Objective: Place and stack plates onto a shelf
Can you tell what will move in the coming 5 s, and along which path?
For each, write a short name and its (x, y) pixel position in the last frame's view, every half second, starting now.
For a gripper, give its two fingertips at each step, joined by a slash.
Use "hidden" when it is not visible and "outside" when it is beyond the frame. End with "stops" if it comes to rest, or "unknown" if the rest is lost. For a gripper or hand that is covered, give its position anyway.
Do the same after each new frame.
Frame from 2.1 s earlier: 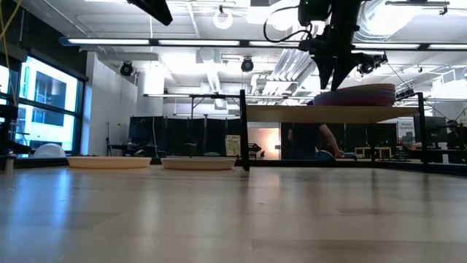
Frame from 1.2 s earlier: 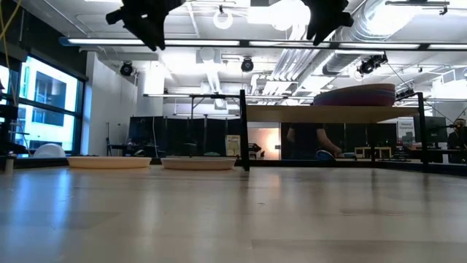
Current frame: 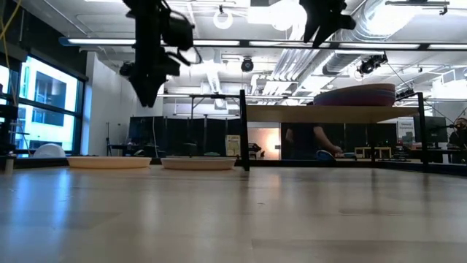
orange plate: (109, 162) (109, 162) (109, 162) (109, 162) (109, 162) (109, 162) (109, 162) (108, 161) (102, 158) (115, 125) (135, 90)
robot's left gripper: (146, 106)/(151, 107) (138, 126)/(143, 128) (122, 144)/(127, 145) (117, 155)/(122, 156) (122, 156)/(127, 157) (120, 159)/(125, 160) (121, 163)/(125, 165) (121, 164)/(122, 165) (117, 156)/(117, 156) (131, 115)/(131, 115) (143, 78)/(143, 78)

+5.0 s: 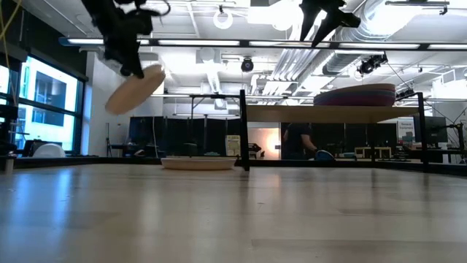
orange plate: (135, 90) (176, 74) (216, 58) (248, 52) (267, 62) (280, 66) (281, 65) (281, 65) (284, 66) (288, 68) (290, 74)
robot's left gripper: (143, 78)/(143, 78) (177, 40)/(177, 40) (214, 38)/(214, 38) (248, 54)/(248, 54) (259, 81)/(259, 81) (260, 80)/(260, 80) (261, 78)/(261, 78) (261, 78)/(260, 78) (260, 78)/(260, 78) (259, 77)/(258, 80) (247, 51)/(247, 54)
robot's right gripper: (302, 43)/(311, 47) (302, 43)/(312, 48) (311, 42)/(322, 43) (327, 30)/(337, 32) (330, 33)/(340, 35) (312, 28)/(322, 32) (303, 45)/(313, 48) (305, 57)/(314, 59) (309, 58)/(310, 58) (316, 60)/(316, 60) (317, 65)/(317, 65)

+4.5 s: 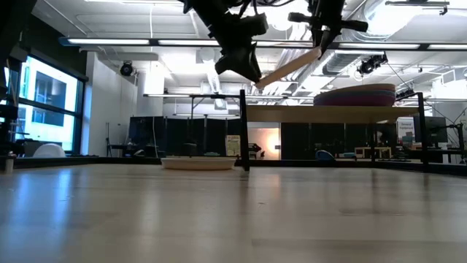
orange plate: (288, 68) (290, 74) (291, 80) (291, 86) (285, 91) (280, 96) (281, 101) stops
robot's left gripper: (259, 77)/(258, 80) (247, 51)/(247, 54) (223, 22)/(226, 23) (209, 23)/(213, 23) (207, 25)/(211, 25) (207, 25)/(211, 25) (207, 25)/(211, 25) (197, 41)/(201, 41) (182, 85)/(183, 85) (179, 96)/(179, 95) (171, 92)/(171, 90)
robot's right gripper: (316, 60)/(316, 60) (317, 65)/(317, 65) (314, 69)/(314, 69) (303, 81)/(303, 81) (295, 88)/(295, 88) (298, 99)/(298, 99) (299, 102)/(301, 103) (294, 86)/(297, 88) (287, 50)/(289, 54) (324, 35)/(325, 39) (363, 9)/(361, 15)

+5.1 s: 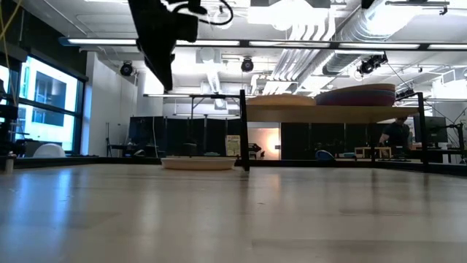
salmon plate: hidden hidden hidden hidden hidden hidden hidden hidden (458, 140) (446, 117) (403, 78)
robot's left gripper: (170, 90)/(170, 87) (158, 76)/(157, 70) (142, 64)/(140, 56) (123, 60)/(120, 53) (123, 60)/(120, 52) (123, 60)/(120, 52) (123, 60)/(120, 52) (123, 60)/(120, 52) (125, 60)/(122, 53) (130, 61)/(127, 54) (145, 69)/(145, 64)
robot's right gripper: (370, 3)/(367, 9) outside outside/(459, 18) outside outside outside outside outside outside outside (422, 90)/(422, 90)

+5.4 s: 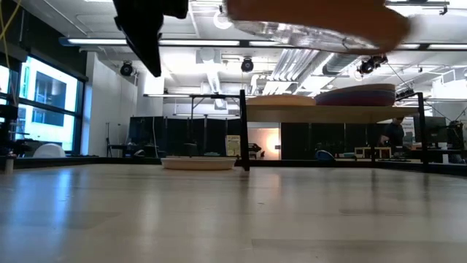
salmon plate: (317, 20) (278, 44) (279, 59) (278, 80) (280, 92) (282, 95) stops
robot's left gripper: (159, 77)/(159, 75) (165, 73)/(167, 73) (159, 67)/(161, 68) (156, 69)/(158, 70) (156, 69)/(159, 69) (157, 69)/(159, 69) (157, 69)/(159, 69) (157, 69)/(159, 69) (175, 85)/(174, 86) (179, 124)/(176, 125) (172, 141)/(168, 142)
robot's right gripper: (330, 50)/(330, 50) (298, 47)/(298, 47) (308, 59)/(308, 59) (304, 80)/(304, 80) (307, 88)/(307, 88) (307, 93)/(307, 93) (305, 92)/(308, 93) (301, 86)/(306, 89) (289, 48)/(293, 52) (293, 43)/(297, 47) (296, 45)/(300, 48)

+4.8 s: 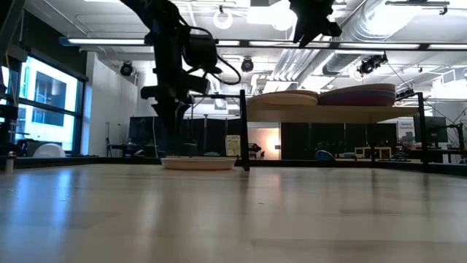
pale pink plate: (198, 163) (198, 163) (198, 163) (198, 163) (197, 163) (190, 163) (186, 156) (193, 119) (201, 83) (212, 61) (215, 61)
robot's left gripper: (177, 136)/(174, 136) (158, 154)/(153, 155) (171, 148)/(165, 149) (174, 153)/(169, 155) (175, 157)/(170, 160) (175, 167)/(169, 170) (167, 166)/(167, 166) (170, 127)/(170, 127) (174, 83)/(174, 83) (189, 71)/(189, 72) (188, 72)/(188, 72)
robot's right gripper: (295, 44)/(299, 48) (297, 45)/(301, 49) (296, 45)/(300, 49) (296, 45)/(300, 48) (294, 44)/(298, 48) (294, 44)/(298, 48) (294, 44)/(298, 48) (292, 44)/(298, 49) (271, 32)/(278, 38) (255, 43)/(263, 50) (247, 40)/(255, 46)

